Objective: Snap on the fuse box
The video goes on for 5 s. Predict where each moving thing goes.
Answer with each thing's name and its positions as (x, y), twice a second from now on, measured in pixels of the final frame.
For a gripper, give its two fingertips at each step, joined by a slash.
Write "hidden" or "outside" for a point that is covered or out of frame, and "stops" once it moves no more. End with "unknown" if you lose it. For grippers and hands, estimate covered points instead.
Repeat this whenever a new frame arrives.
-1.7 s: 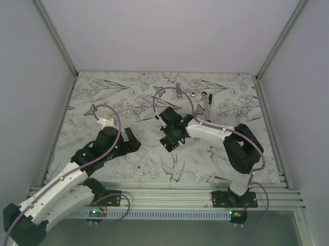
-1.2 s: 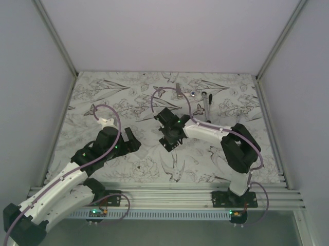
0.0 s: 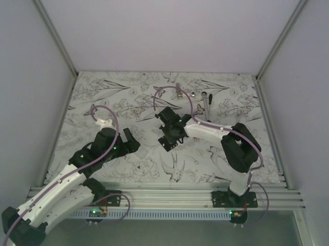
left gripper: (140, 145)/(131, 152) (140, 145)/(131, 152) (140, 145)/(131, 152) (140, 146)/(131, 152) (140, 146)/(131, 152) (140, 146)/(131, 152) (140, 146)/(131, 152) (140, 146)/(131, 152) (141, 145)/(131, 152) (146, 144)/(135, 149) (150, 142)/(139, 147)
right gripper: (170, 142)/(172, 140) (168, 142)/(174, 139) (178, 141)/(186, 138) (188, 140)/(197, 136) (189, 138)/(198, 135) (189, 136)/(198, 134) (191, 138)/(199, 135) (191, 138)/(200, 136) (192, 139)/(200, 137) (191, 138)/(199, 137) (190, 138)/(198, 137)

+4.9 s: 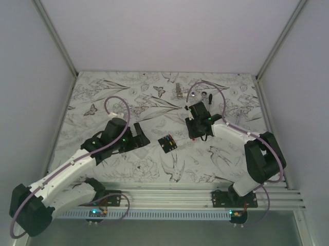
small red fuse: (193, 139) (194, 141) (195, 143) (196, 146) (197, 147) hidden (195, 141) stops
right gripper: (190, 138)/(197, 137) (190, 141)/(198, 139) (190, 143)/(198, 141) (193, 145)/(200, 143) (194, 149)/(202, 147) (190, 148)/(198, 147) (186, 143)/(195, 142) (188, 142)/(197, 140) (191, 141)/(199, 138) stops

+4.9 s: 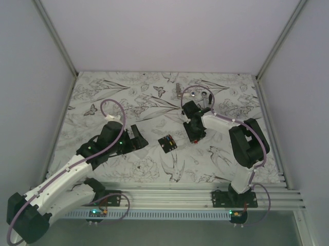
small red fuse: (195, 141) (195, 141) (195, 142) hidden hidden hidden hidden (160, 135) (164, 142) (168, 147) (169, 149)
left gripper: (149, 143)/(137, 149) (149, 143)/(137, 149) (149, 143)/(137, 149) (154, 142)/(146, 147) (161, 139)/(157, 145) (166, 137)/(163, 141) (162, 134)/(160, 137) (160, 135)/(159, 137) (164, 142)/(163, 145) (168, 147)/(167, 150) (168, 148)/(169, 152)
right gripper: (192, 142)/(199, 139) (193, 142)/(198, 140) (193, 142)/(196, 141) (183, 137)/(184, 136) (170, 132)/(171, 130) (162, 131)/(163, 129) (162, 133)/(162, 131) (168, 135)/(165, 131) (171, 144)/(170, 139) (170, 150)/(170, 144) (169, 150)/(169, 147)

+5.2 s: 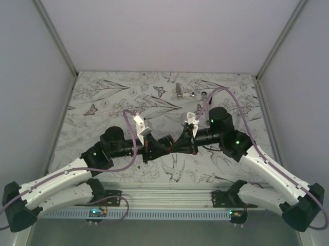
small red fuse: (169, 149) (172, 141) hidden hidden hidden hidden hidden hidden hidden hidden hidden
left gripper: (169, 149)/(169, 153) (164, 141)/(163, 151) (154, 134)/(148, 145) (148, 135)/(142, 142) (144, 140)/(132, 147) (141, 139)/(131, 147) (143, 141)/(131, 148) (142, 140)/(130, 147) (139, 140)/(128, 147) (133, 141)/(120, 147) (134, 141)/(121, 147)
right gripper: (169, 150)/(169, 148) (173, 143)/(173, 140) (169, 141)/(170, 139) (169, 145)/(171, 144) (167, 149)/(169, 147) (164, 147)/(166, 146) stops

